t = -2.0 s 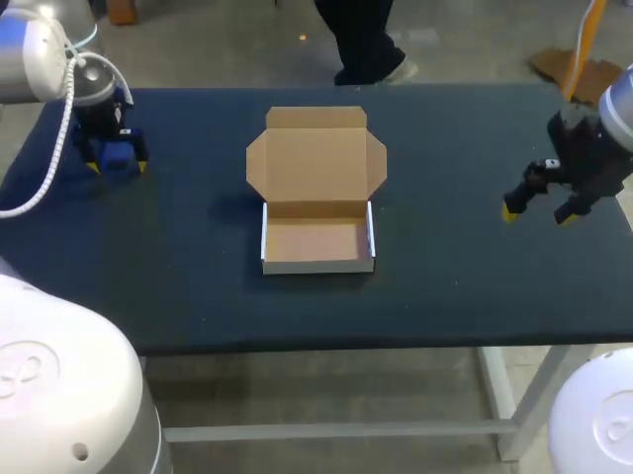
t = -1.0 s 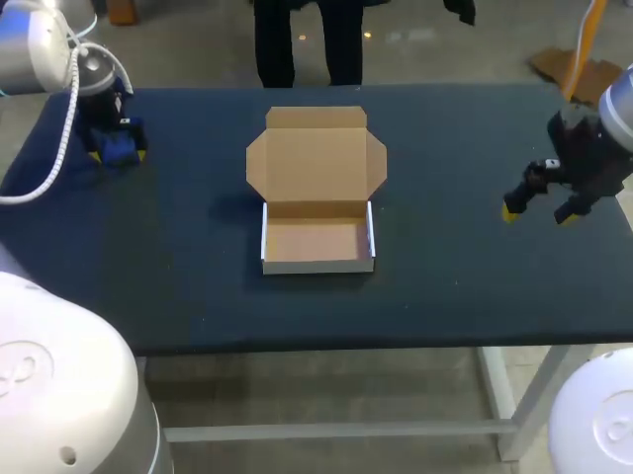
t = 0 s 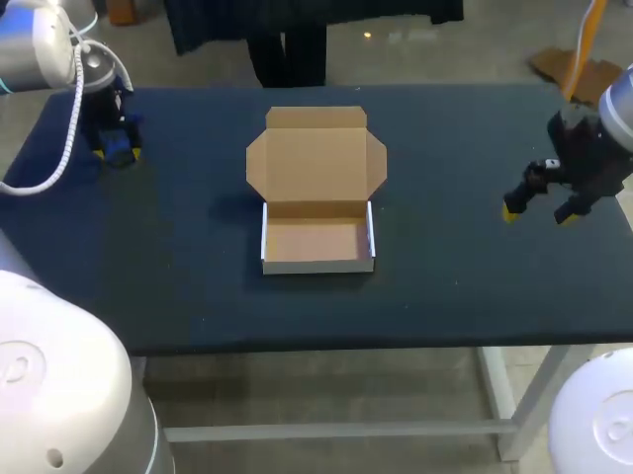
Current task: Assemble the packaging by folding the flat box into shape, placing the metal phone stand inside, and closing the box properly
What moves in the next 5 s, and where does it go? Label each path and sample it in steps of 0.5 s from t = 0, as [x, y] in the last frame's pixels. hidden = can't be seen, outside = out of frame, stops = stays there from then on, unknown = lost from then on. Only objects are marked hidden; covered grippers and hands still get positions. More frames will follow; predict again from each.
dark metal phone stand: [119, 150] [116, 150] [112, 152] [109, 153] [107, 156] [109, 162] [113, 168] [117, 171] [126, 172] [152, 182] [179, 192]
robot's left gripper: [119, 151] [116, 147] [111, 146] [110, 152] [106, 154] [107, 158] [112, 165] [116, 168] [126, 170] [136, 176] [173, 183]
robot's right gripper: [538, 215] [538, 215] [538, 215] [523, 203] [518, 215] [520, 224] [502, 240] [477, 234] [471, 237] stops

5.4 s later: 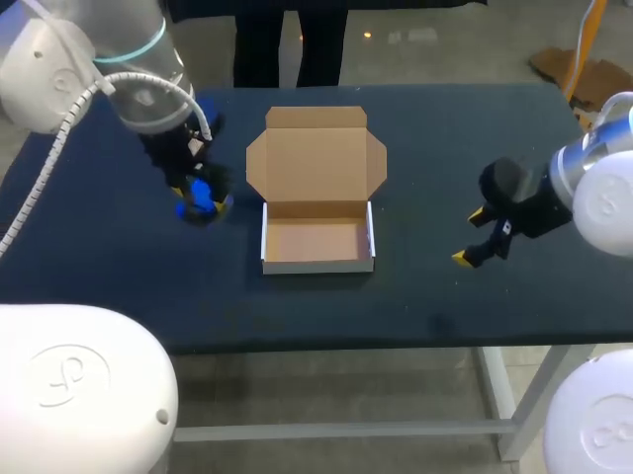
dark metal phone stand: [201, 200] [238, 207] [273, 209] [300, 213] [314, 219] [315, 227] [317, 233] stops
robot's left gripper: [203, 195] [243, 203] [274, 203] [302, 207] [315, 215] [317, 224] [317, 227] [315, 225] [315, 221] [316, 221] [311, 226]

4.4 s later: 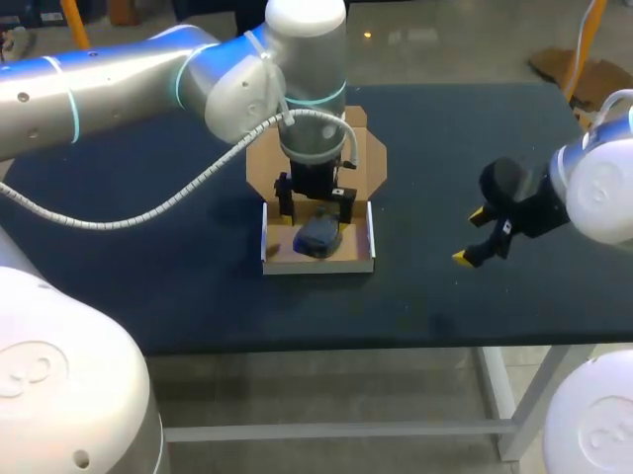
dark metal phone stand: [318, 234] [318, 235] [318, 235] [318, 235] [318, 240] [316, 252] [315, 262] stops
cardboard box with lid: [316, 191] [316, 191] [316, 191] [316, 191] [316, 196] [314, 207] [314, 217] stops
robot's left gripper: [315, 221] [311, 225] [312, 240] [313, 254] [314, 265] [310, 280] [309, 293] [309, 290] [307, 263] [285, 239] [260, 220]

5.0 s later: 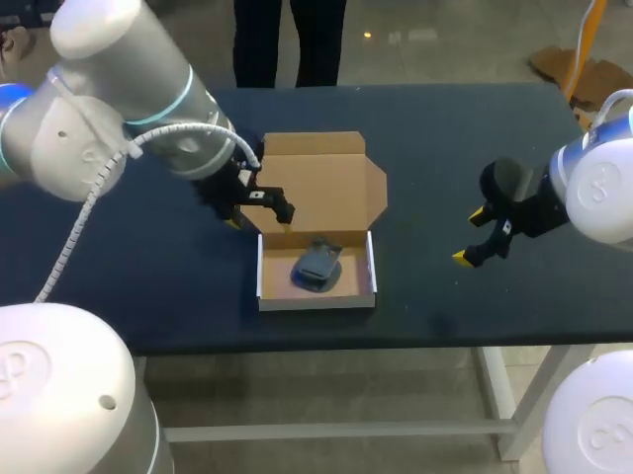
robot's left gripper: [262, 221] [241, 203] [228, 195] [227, 195] [221, 192] [228, 192] [242, 191] [255, 194] [264, 193] [266, 193] [269, 191]
robot's right gripper: [471, 237] [471, 237] [464, 217] [453, 183] [434, 166] [423, 159] [415, 153] [408, 147] [403, 145] [400, 145] [398, 145]

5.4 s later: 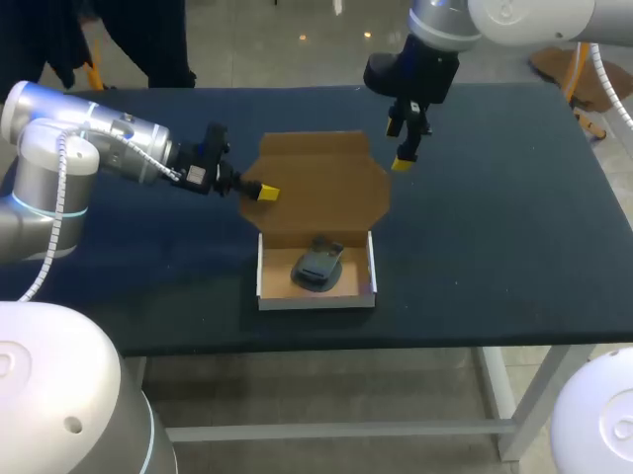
cardboard box with lid: [315, 221] [316, 221] [316, 222] [317, 223] [318, 229] [318, 234] stops
robot's left gripper: [270, 191] [271, 191] [271, 192] [271, 191] [271, 197] [271, 204] stops
robot's right gripper: [397, 146] [396, 145] [394, 140] [388, 135] [382, 133] [378, 133] [376, 131] [359, 123] [333, 123] [320, 133] [320, 146]

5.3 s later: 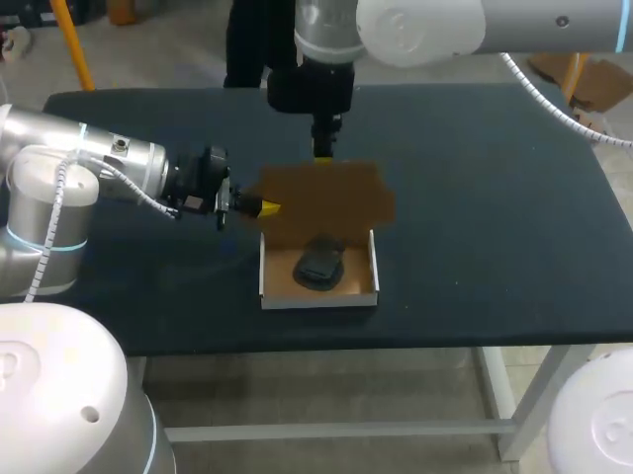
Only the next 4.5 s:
robot's right gripper: [321, 153] [323, 163] [325, 170] [323, 174] [321, 176] [320, 177] [318, 180] [314, 183] [312, 182] [315, 155]

